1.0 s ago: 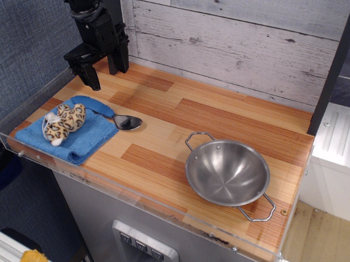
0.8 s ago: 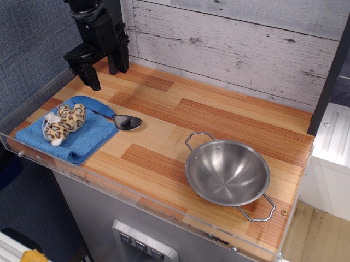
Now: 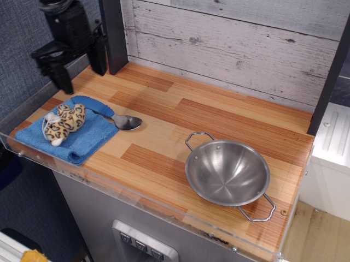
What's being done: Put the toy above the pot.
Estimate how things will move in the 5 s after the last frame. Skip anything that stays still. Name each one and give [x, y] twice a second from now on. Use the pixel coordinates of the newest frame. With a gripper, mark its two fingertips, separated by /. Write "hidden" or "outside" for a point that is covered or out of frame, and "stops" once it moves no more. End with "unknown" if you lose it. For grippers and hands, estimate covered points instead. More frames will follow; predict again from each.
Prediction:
leopard plush toy: [64, 123] [64, 123] [62, 122] [61, 121] [61, 120] [74, 112] [119, 74] [184, 63] [226, 69] [232, 99] [221, 110]
black robot gripper: [69, 93]/[102, 75] [55, 117]/[90, 98] [56, 126]/[89, 112] [59, 123]/[79, 114] [61, 122]/[77, 114] [75, 108]/[90, 100] [119, 69]/[133, 61] [185, 59]/[199, 51] [227, 66]/[242, 59] [235, 96]/[251, 90] [222, 107]/[242, 101]

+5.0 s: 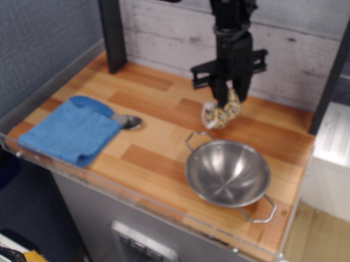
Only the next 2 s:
leopard plush toy: [221, 110] [215, 110] [217, 114] [227, 114] [236, 114]
black robot gripper: [222, 107]/[242, 101] [206, 111]/[239, 102] [203, 113]/[239, 103] [198, 93]/[235, 78] [193, 74]/[230, 54]

